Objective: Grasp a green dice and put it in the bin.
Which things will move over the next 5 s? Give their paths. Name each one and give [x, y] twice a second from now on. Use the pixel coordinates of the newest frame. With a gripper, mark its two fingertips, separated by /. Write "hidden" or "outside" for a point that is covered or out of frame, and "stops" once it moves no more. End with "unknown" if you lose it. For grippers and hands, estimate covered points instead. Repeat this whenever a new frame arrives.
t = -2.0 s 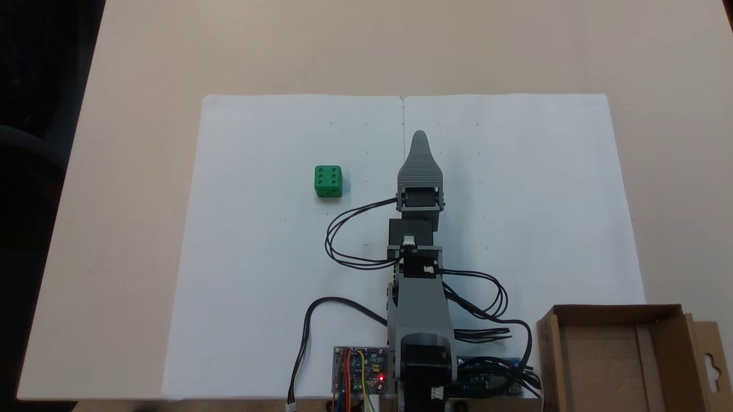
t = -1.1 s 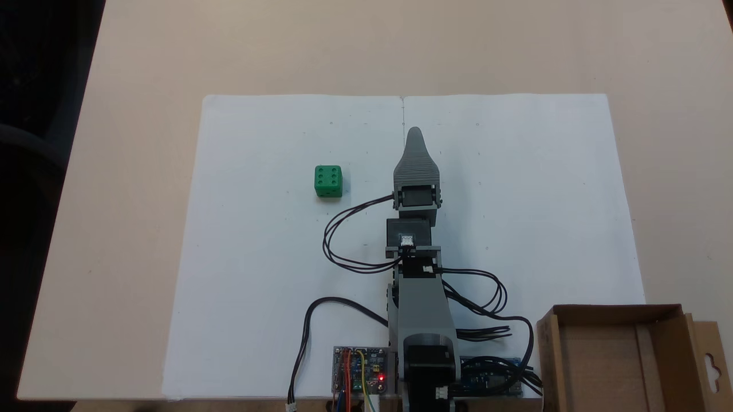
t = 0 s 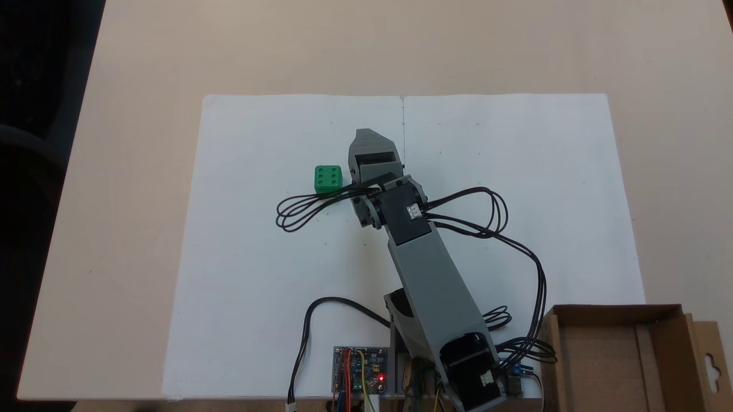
gripper: [356, 119]/[356, 155] [365, 154]/[363, 189] [343, 134]/[338, 168] [331, 141]/[326, 175] [332, 150]/[326, 182] [321, 148]/[317, 180] [323, 151]/[318, 182] [327, 153]/[322, 183] [327, 161]/[323, 186] [326, 169]/[323, 186] [334, 160]/[329, 178]

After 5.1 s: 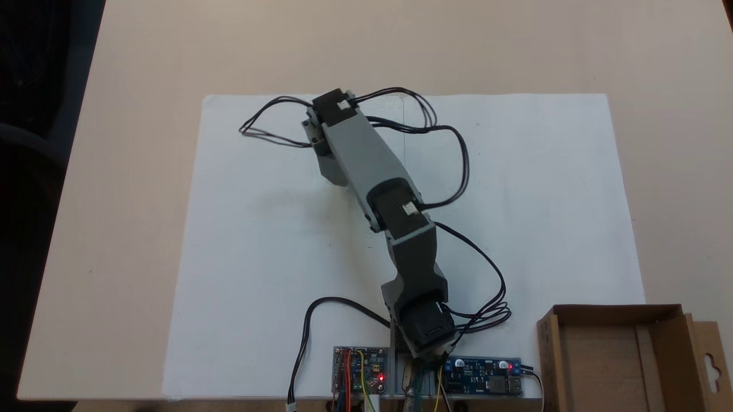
gripper: [343, 146]/[337, 163] [451, 111]/[437, 128] [578, 107]/[560, 126] [664, 200]/[640, 215] [686, 306]/[658, 315] [691, 372]/[665, 379] [707, 366]/[656, 379] [729, 336]/[679, 354] [686, 73]/[646, 118] [470, 17]/[457, 68] [422, 139]/[418, 178]

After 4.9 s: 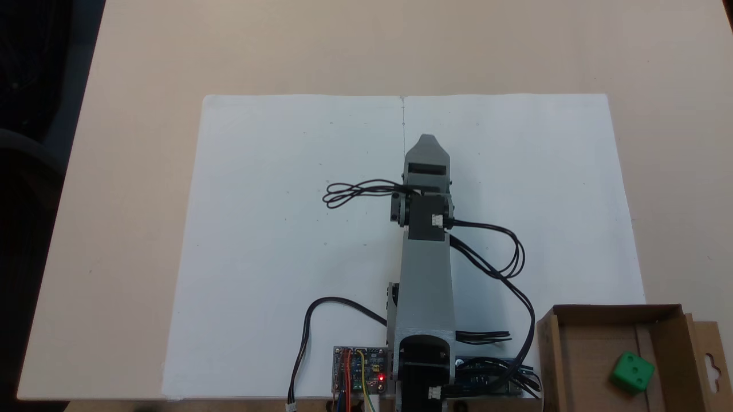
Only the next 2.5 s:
gripper: [427, 119]/[422, 160] [418, 163]/[416, 197] [420, 143]/[418, 172] [423, 129]/[421, 150] [423, 127]/[421, 144] [424, 126]/[422, 143]

